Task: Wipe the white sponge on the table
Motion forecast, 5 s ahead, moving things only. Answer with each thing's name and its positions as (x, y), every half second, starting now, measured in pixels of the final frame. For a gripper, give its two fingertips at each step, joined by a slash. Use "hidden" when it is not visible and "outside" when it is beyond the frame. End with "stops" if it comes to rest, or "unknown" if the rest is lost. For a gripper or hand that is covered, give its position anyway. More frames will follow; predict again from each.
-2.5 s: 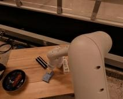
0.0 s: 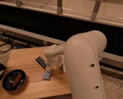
blue-grey sponge cloth: (48, 74) (48, 73) (48, 72) (46, 69) (45, 66) (43, 63) (43, 64) (43, 65) (43, 66) (43, 67) (43, 68)
black and white striped block: (42, 62) (42, 62) (42, 62) (39, 61) (36, 59) (34, 58) stops
robot's right gripper: (49, 69)/(49, 68) (48, 68)/(49, 67) (49, 67)/(49, 67) (48, 62)/(48, 62) (44, 58)/(44, 57) (43, 59)/(43, 57) (42, 62)/(42, 60) (43, 64)/(44, 62) (43, 65)/(43, 63) stops

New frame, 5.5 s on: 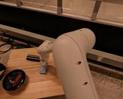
blue-grey sponge cloth: (43, 69) (45, 67) (46, 66) (48, 65) (49, 64) (52, 68) (49, 69) (48, 70) (48, 64) (45, 59) (44, 59)
robot's right gripper: (43, 64)/(44, 62) (45, 64)/(45, 62) (49, 60)/(49, 58) (49, 56)/(49, 54) (48, 60)/(49, 58) (51, 63)/(51, 61) (48, 64)/(49, 62) (48, 65)/(48, 63) (47, 61)/(48, 59) (44, 54)/(45, 52) (44, 56)/(45, 52)

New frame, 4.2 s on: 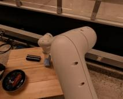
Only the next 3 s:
blue-grey sponge cloth: (48, 61) (44, 59) (45, 59) (45, 61) (45, 62) stops
robot's right gripper: (47, 57)/(47, 55) (43, 54)/(43, 52) (44, 58)/(46, 51) (43, 60)/(45, 53) (45, 60)/(45, 59) (45, 61)/(45, 60) (45, 61)/(46, 60)

